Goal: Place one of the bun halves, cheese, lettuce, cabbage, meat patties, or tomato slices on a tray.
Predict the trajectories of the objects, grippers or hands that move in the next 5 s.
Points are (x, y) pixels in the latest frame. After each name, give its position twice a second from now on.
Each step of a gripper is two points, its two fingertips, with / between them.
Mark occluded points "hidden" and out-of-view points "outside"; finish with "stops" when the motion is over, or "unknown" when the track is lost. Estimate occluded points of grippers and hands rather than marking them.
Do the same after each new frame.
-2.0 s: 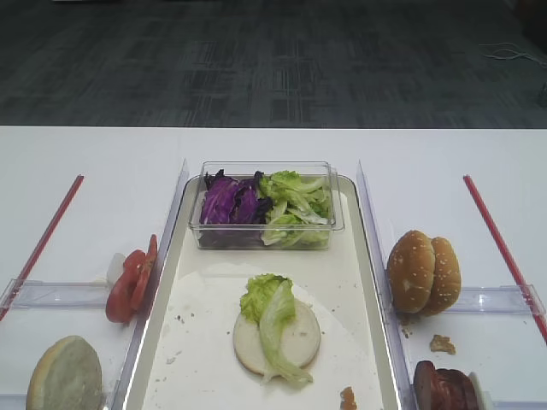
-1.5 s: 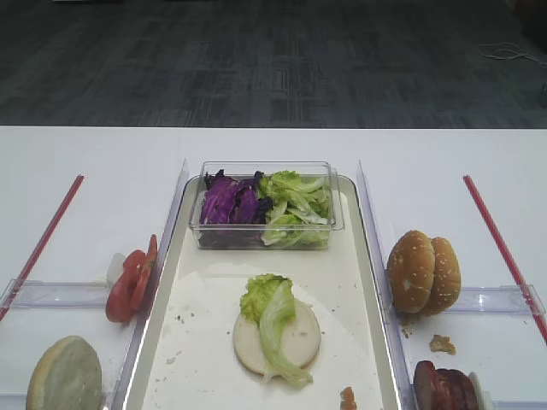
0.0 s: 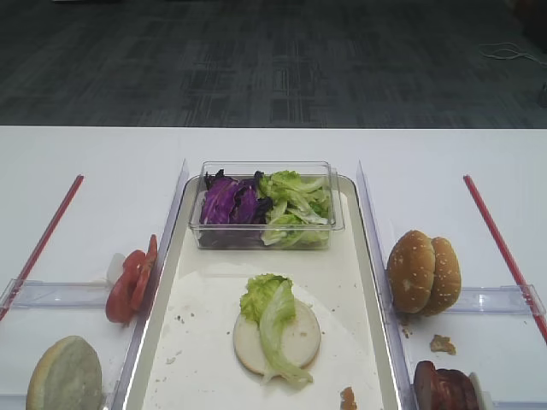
robot's right gripper: outside outside outside (498, 392)/outside (426, 387)/(476, 387) (405, 379)/(452, 380) (394, 378)/(440, 379) (391, 392)/(436, 393) (386, 390)/(428, 391) (393, 389)/(434, 388) (401, 393)/(429, 393)

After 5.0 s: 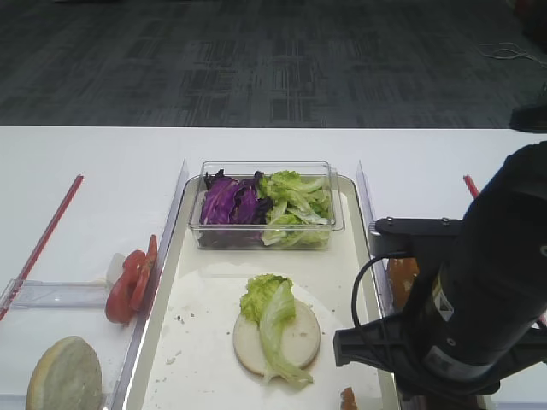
round reddish meat patty slice: hidden hidden hidden hidden (393, 351) (328, 346) (287, 328) (268, 318) (264, 319) stops
robot's right gripper: (398, 393)/(430, 392) (416, 397)/(427, 397) (421, 392)/(432, 392) (434, 374)/(446, 374) (392, 337)/(403, 338) (321, 345)/(331, 345) (288, 316)/(297, 318) (267, 311)/(273, 315) (257, 306)/(263, 309) (262, 301)/(268, 304) (264, 307)/(270, 311)

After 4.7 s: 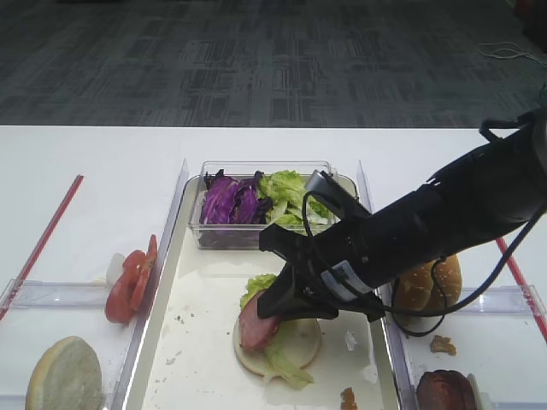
robot's right gripper: (263, 306)/(269, 310) (262, 304)/(274, 312) (261, 304)/(286, 316) (276, 292)/(303, 301) (291, 259)/(321, 265) (343, 193)/(377, 192) (358, 172)/(395, 171) (464, 137)/(502, 138) (519, 132)/outside (537, 158)/outside outside

